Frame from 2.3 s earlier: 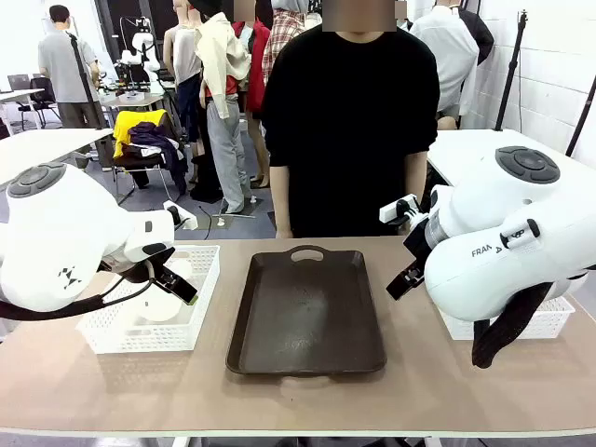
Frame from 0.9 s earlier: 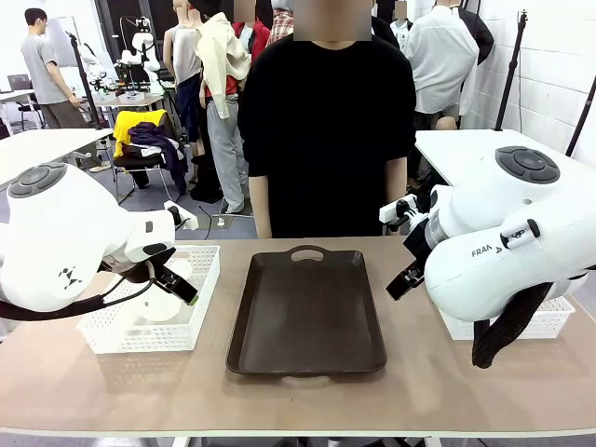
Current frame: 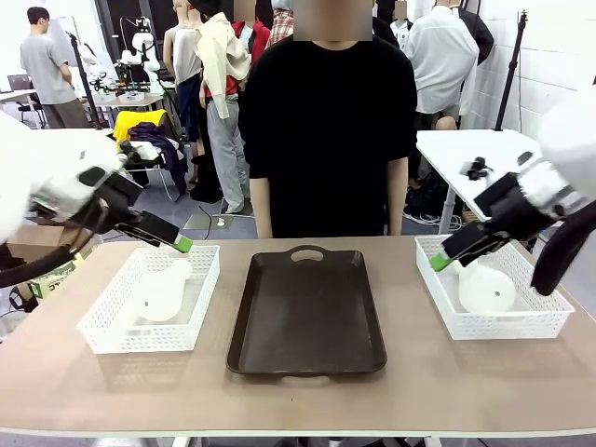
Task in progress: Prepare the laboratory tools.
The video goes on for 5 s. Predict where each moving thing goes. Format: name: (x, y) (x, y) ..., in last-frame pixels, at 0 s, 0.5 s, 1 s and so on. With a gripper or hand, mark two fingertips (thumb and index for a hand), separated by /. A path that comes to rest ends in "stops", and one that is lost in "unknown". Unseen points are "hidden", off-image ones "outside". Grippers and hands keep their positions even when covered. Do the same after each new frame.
hand on the right: outside outside outside outside (415, 205)/(425, 209) (429, 202)/(447, 217) (437, 201)/(460, 225) (433, 200)/(455, 225) (426, 198)/(449, 223) (422, 197)/(445, 217) (419, 199)/(441, 209)
robot's left gripper: (189, 249)/(162, 242) (173, 228)/(158, 241) (161, 226)/(153, 246) (135, 217)/(131, 243) (130, 213)/(129, 242) stops
robot's right gripper: (459, 263)/(432, 266) (490, 257)/(481, 239) (480, 249)/(479, 221) (485, 254)/(485, 223) (489, 254)/(489, 222) (488, 255)/(488, 222) (488, 255)/(488, 222) (488, 255)/(488, 222) (494, 250)/(492, 219) (541, 202)/(515, 183) (527, 211)/(482, 212)

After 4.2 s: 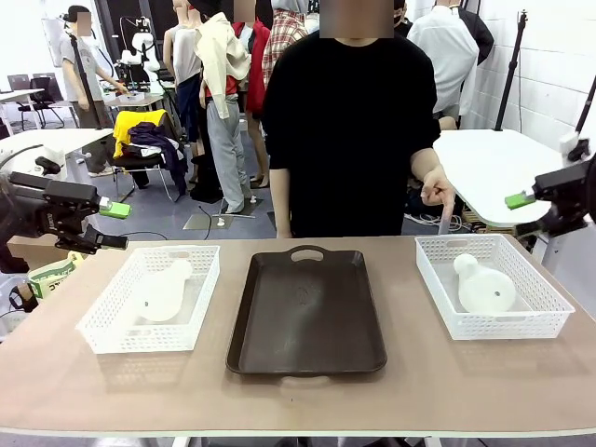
hand on the right: (424, 197)/(447, 222) (421, 198)/(443, 214) (418, 199)/(439, 206) (416, 201)/(434, 201) (414, 204)/(425, 210) (413, 207)/(418, 217) outside outside outside outside outside
robot's right gripper: (515, 233)/(507, 205) (538, 192)/(500, 182) (520, 230)/(474, 232) (488, 238)/(447, 241) (487, 255)/(447, 257) (484, 258)/(446, 260) (491, 265)/(452, 266) (486, 271)/(451, 271) (479, 273)/(458, 272) stops

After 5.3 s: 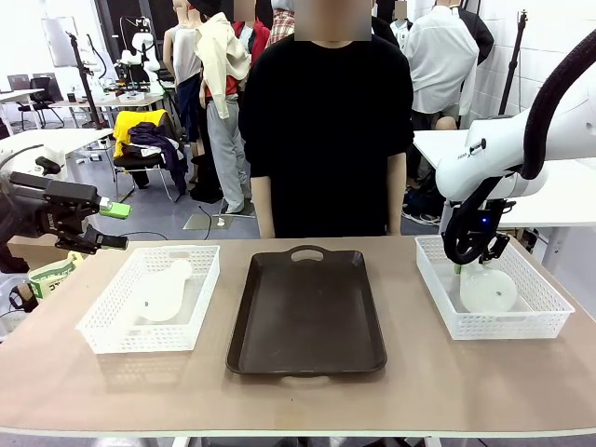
translucent white conical flask: (487, 285) (488, 284) (493, 280) (516, 262) (534, 249) (535, 248) (535, 248) (535, 249) (529, 236) (491, 215) (430, 208)
hand on the left: outside outside outside outside (287, 239)/(279, 247) (302, 227)/(298, 241) (311, 225)/(308, 242) (309, 223)/(305, 239) (306, 222)/(302, 237) (303, 222)/(298, 236) (300, 222)/(296, 235)
robot's right gripper: (481, 273)/(460, 273) (481, 273)/(460, 273) (486, 268)/(464, 268) (510, 246)/(487, 245) (521, 233)/(498, 232) (520, 228)/(496, 228) (517, 230)/(494, 230) (518, 230)/(494, 230) (515, 222)/(491, 222) (472, 189)/(447, 190) (410, 180)/(386, 183)

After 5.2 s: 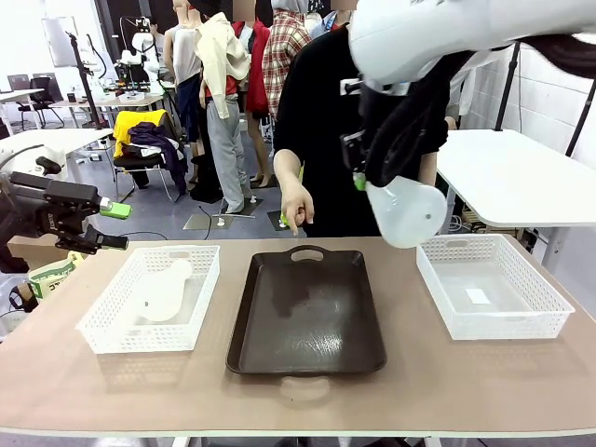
translucent white conical flask: (404, 208) (354, 233) (343, 246) stops
hand on the left: (300, 223)/(296, 235) (270, 185)/(254, 154) (271, 156)/(246, 129) (268, 156)/(245, 129) (264, 170)/(247, 137) (259, 184)/(249, 145) (255, 198)/(250, 155) (257, 205)/(248, 176) (272, 190)/(257, 222) (275, 187)/(281, 217) (270, 203)/(259, 230)
robot's right gripper: (385, 183)/(361, 187) (332, 208)/(310, 215) (322, 223)/(301, 230) stops

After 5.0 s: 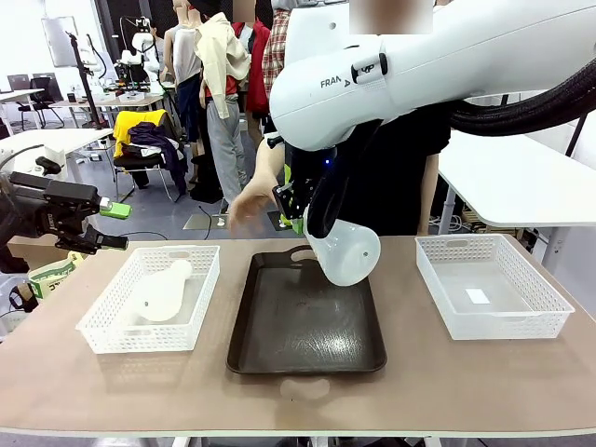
translucent white conical flask: (341, 246) (329, 246) (317, 247) (295, 243) (259, 226) (272, 206) (270, 206) (266, 220) (273, 235) (278, 251) (287, 252)
hand on the left: (270, 203)/(259, 230) (271, 214)/(261, 234) (272, 226)/(263, 237) outside outside outside outside outside outside outside outside
robot's right gripper: (320, 223)/(299, 230) (320, 223)/(299, 230) (313, 222)/(293, 230) (277, 213)/(258, 217) (242, 194)/(225, 198) (254, 175)/(242, 181) (251, 173)/(239, 180) (246, 189)/(236, 198) (258, 205)/(254, 216) (267, 221)/(262, 230) (278, 221)/(273, 230)

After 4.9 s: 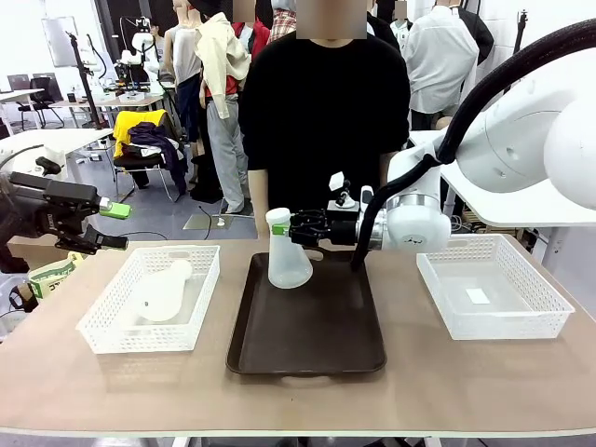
hand on the left: outside outside outside outside outside outside outside outside outside (272, 240)/(264, 248) (231, 219)/(223, 229)
robot's right gripper: (277, 220)/(272, 229) (275, 226)/(270, 234) (281, 222)/(273, 236) (290, 229)/(280, 245) (299, 234)/(287, 248) (298, 234)/(287, 250) (298, 235)/(287, 250) (326, 234)/(315, 248) (375, 220)/(362, 232) (411, 218)/(396, 229) (411, 221)/(395, 230)

